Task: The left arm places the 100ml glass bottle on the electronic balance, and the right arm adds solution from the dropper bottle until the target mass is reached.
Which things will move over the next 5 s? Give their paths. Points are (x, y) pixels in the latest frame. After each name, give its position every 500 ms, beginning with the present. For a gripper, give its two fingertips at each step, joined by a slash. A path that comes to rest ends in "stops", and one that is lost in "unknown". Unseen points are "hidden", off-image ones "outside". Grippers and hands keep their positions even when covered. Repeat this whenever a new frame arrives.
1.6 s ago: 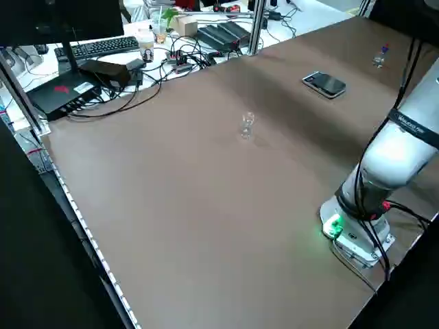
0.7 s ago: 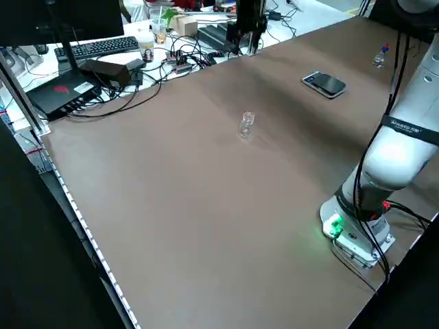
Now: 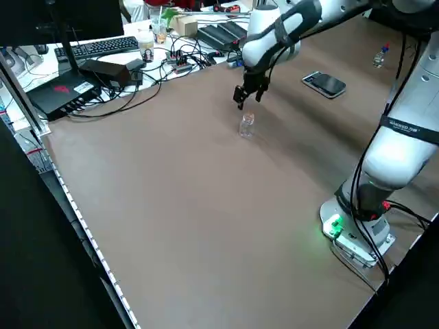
clear glass bottle: (247, 125) (247, 126) (247, 126) (248, 126) (246, 123) (253, 101) (275, 78) (302, 62) (311, 64) (321, 66) (329, 69)
left gripper: (240, 109)/(258, 101) (241, 114)/(256, 107) (242, 119)/(255, 112) (243, 123)/(253, 117) (242, 121)/(252, 115) (249, 97)/(259, 91) (272, 74)/(281, 69) (300, 57)/(307, 52) (310, 60)/(317, 54) (321, 62)/(327, 57) (329, 65)/(336, 60)
right gripper: (390, 24)/(399, 27) (388, 30)/(397, 33) (386, 36)/(395, 39) (384, 42)/(392, 45) stops

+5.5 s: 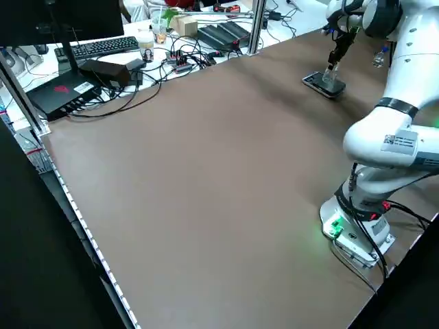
left gripper: (330, 70)/(336, 65) (330, 72)/(337, 67) (331, 72)/(337, 68) (327, 66)/(335, 61) (319, 53)/(329, 47) (302, 40)/(315, 34) (278, 25)/(295, 22) (265, 18)/(284, 15) (258, 14)/(278, 11) (253, 12)/(274, 8) (248, 10)/(269, 6)

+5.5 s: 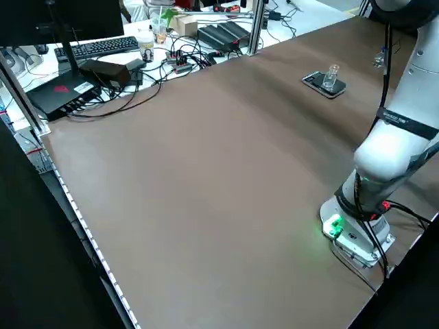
dropper with red bulb: (387, 41) (384, 34) (380, 28) (377, 21) (373, 20) (369, 19) (361, 23) (354, 28) (349, 33) (346, 38) (344, 41)
left gripper: (244, 8)/(265, 4) (242, 9)/(264, 6) (241, 11)/(264, 7) (240, 12)/(263, 9) (240, 13)/(264, 9) (241, 13)/(265, 9) (242, 14)/(266, 9) (242, 16)/(266, 11) stops
right gripper: (389, 32)/(393, 34) (385, 25)/(389, 26) (381, 18)/(386, 19) (378, 11)/(382, 12) (375, 10)/(379, 11) (371, 8)/(375, 10) (364, 11)/(368, 13) (357, 17)/(361, 19) (351, 23)/(356, 25) (348, 28)/(353, 30) (346, 31)/(351, 33)

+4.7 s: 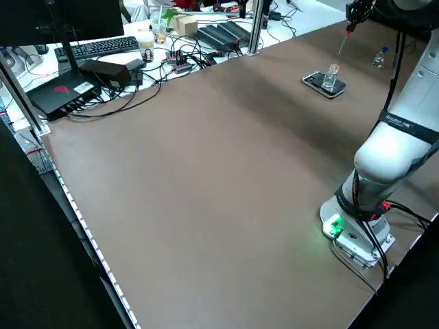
dropper with red bulb: (344, 40) (343, 42) (342, 44) (341, 41) (341, 39) (342, 36) (353, 30) (365, 24) (376, 20) (386, 24) (393, 28)
left gripper: (242, 18)/(265, 14) (242, 18)/(265, 14) (242, 19)/(265, 14) (243, 19)/(266, 15) (243, 19)/(266, 15) (244, 18)/(267, 15) (251, 16)/(274, 13) (257, 13)/(280, 11) (265, 12)/(288, 9) (277, 13)/(300, 11) (288, 14)/(309, 13)
right gripper: (346, 30)/(351, 32) (345, 31)/(350, 33) (344, 32)/(349, 34) (344, 30)/(349, 32) (344, 28)/(349, 30) (344, 26)/(349, 28) (356, 20)/(360, 22) (367, 13)/(371, 15) (378, 10)/(382, 12) (387, 14)/(391, 16) (394, 18)/(398, 20)

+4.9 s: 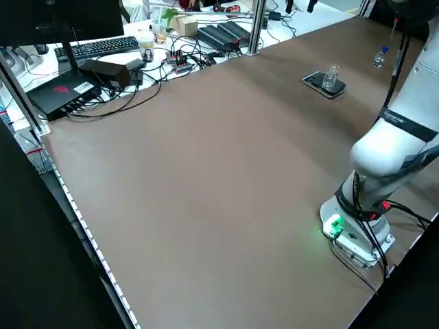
dropper with red bulb: (394, 27) (391, 30) (389, 31) (388, 33) (389, 34) (389, 36) (388, 40) (386, 46) (384, 50) stops
left gripper: (288, 14)/(309, 12) (287, 16)/(308, 15) (286, 18)/(307, 18) (285, 19)/(306, 19) (284, 19)/(306, 19) (284, 20)/(305, 19) (283, 20)/(304, 20) (283, 22)/(304, 21) (284, 23)/(304, 22) (286, 25)/(306, 23) (288, 26)/(308, 24)
right gripper: (394, 18)/(399, 20) (393, 20)/(397, 22) (391, 22)/(395, 24) (390, 23)/(394, 25) (390, 25)/(394, 27) (391, 26)/(395, 28) (390, 29)/(394, 31) (388, 36)/(392, 38) (387, 40)/(391, 42) stops

